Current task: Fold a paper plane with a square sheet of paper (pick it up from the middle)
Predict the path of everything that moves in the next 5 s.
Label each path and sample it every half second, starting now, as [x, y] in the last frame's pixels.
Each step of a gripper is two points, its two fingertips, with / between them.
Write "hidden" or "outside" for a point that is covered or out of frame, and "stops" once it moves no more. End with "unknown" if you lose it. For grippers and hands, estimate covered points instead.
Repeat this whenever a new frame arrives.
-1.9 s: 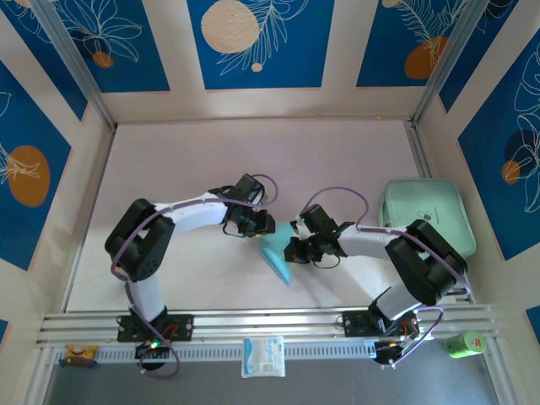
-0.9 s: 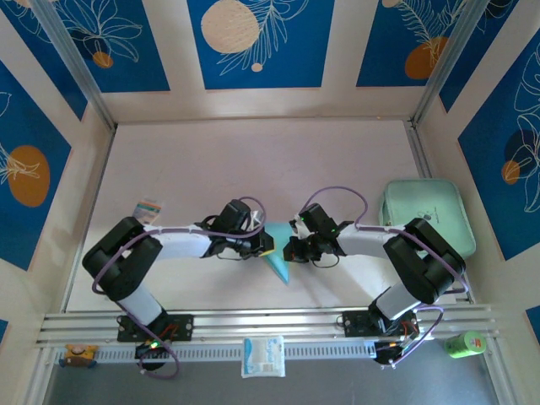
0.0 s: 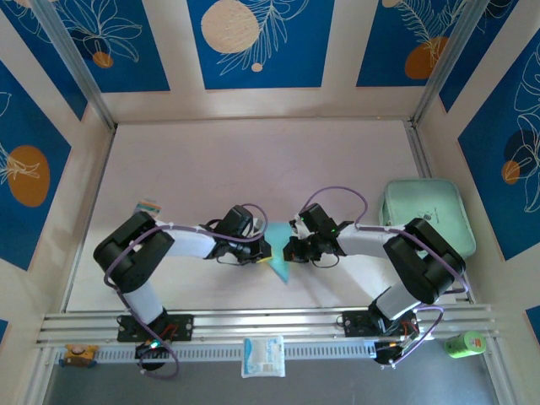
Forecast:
robot's right gripper: [285, 258]/[286, 258] [285, 248]/[290, 248] [272, 270]/[272, 270] [276, 275]/[276, 275] [281, 280]/[281, 280] [278, 269]/[278, 269] [279, 276]/[280, 276] [291, 280]/[292, 280] [278, 265]/[279, 265] [280, 270]/[280, 270] [280, 270]/[280, 270]

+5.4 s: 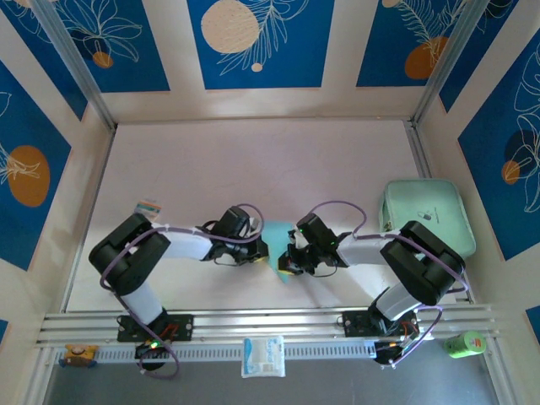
robot's left gripper: [267, 255]/[268, 254] [259, 246]/[259, 246] [251, 240]/[251, 240] [272, 252]/[273, 252] [272, 252]/[273, 252] [271, 251]/[271, 251] [266, 252]/[267, 252] [252, 241]/[262, 238] [234, 245]/[247, 239] [236, 250]/[250, 243] [240, 251]/[252, 244]
robot's right gripper: [279, 269]/[279, 269] [280, 268]/[280, 268] [281, 268]/[282, 268] [282, 268]/[283, 268] [272, 263]/[273, 263] [288, 277]/[290, 277] [295, 267]/[302, 269] [295, 255]/[305, 255] [288, 251]/[296, 252] [279, 249]/[286, 250] [280, 250]/[282, 250]

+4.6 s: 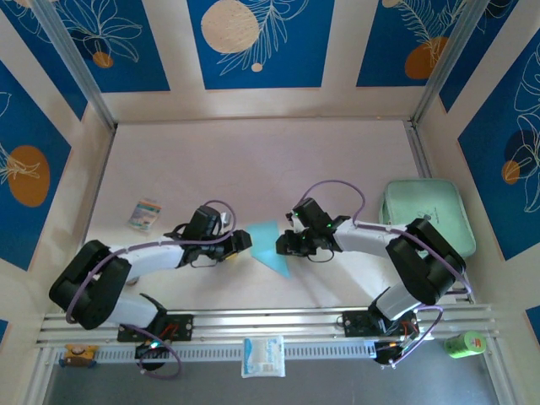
robot's left gripper: [237, 251]/[251, 244] [240, 251]/[253, 243] [244, 248]/[257, 239] [252, 245]/[258, 240] [253, 237]/[254, 236] [249, 238]/[252, 236] [252, 237]/[254, 236] stops
robot's right gripper: [279, 250]/[286, 250] [280, 250]/[282, 250] [282, 249]/[283, 249] [282, 248]/[283, 248] [285, 248]/[294, 249] [270, 260]/[278, 253] [270, 263]/[277, 254] [276, 262]/[282, 254] [276, 261]/[282, 253] stops

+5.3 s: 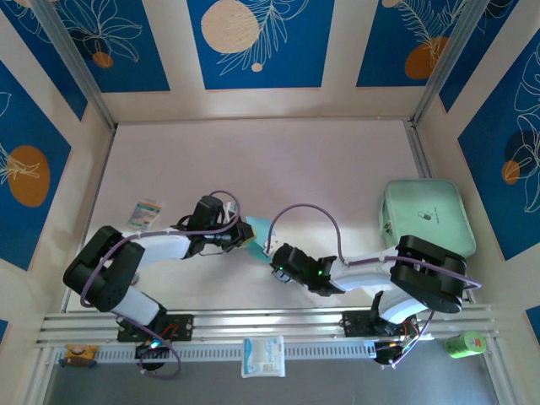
robot's left gripper: [254, 235]/[255, 234] [254, 235]/[255, 234] [254, 235]/[255, 234] [251, 237]/[257, 232] [244, 234]/[252, 227] [252, 237]/[254, 236] [257, 242]/[257, 242] [255, 246]/[256, 246] [253, 248]/[254, 247] [251, 248]/[252, 248] [253, 243]/[254, 242]

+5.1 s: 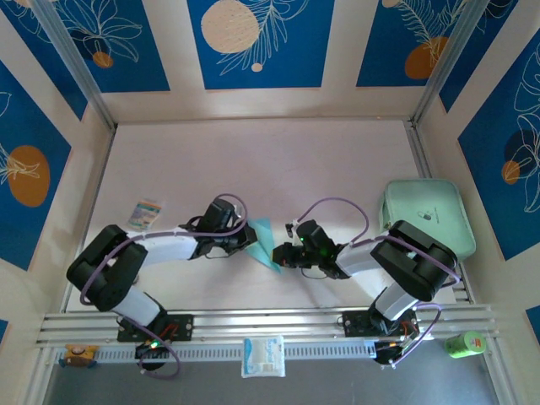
robot's left gripper: [257, 240]/[257, 239] [264, 239]/[264, 239] [265, 239]/[265, 239] [266, 239]/[266, 239] [267, 236]/[267, 236] [266, 238]/[267, 237] stops

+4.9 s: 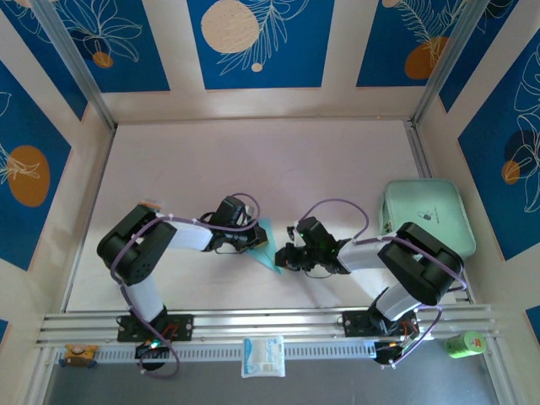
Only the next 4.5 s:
robot's right gripper: [275, 262]/[276, 262] [276, 263]/[278, 264] [277, 266]/[279, 266] [278, 268]/[280, 268] [281, 271]/[283, 271] [283, 273]/[283, 273] [284, 275]/[285, 275] [280, 263]/[280, 263] [272, 261]/[272, 261] [277, 271]/[277, 271]

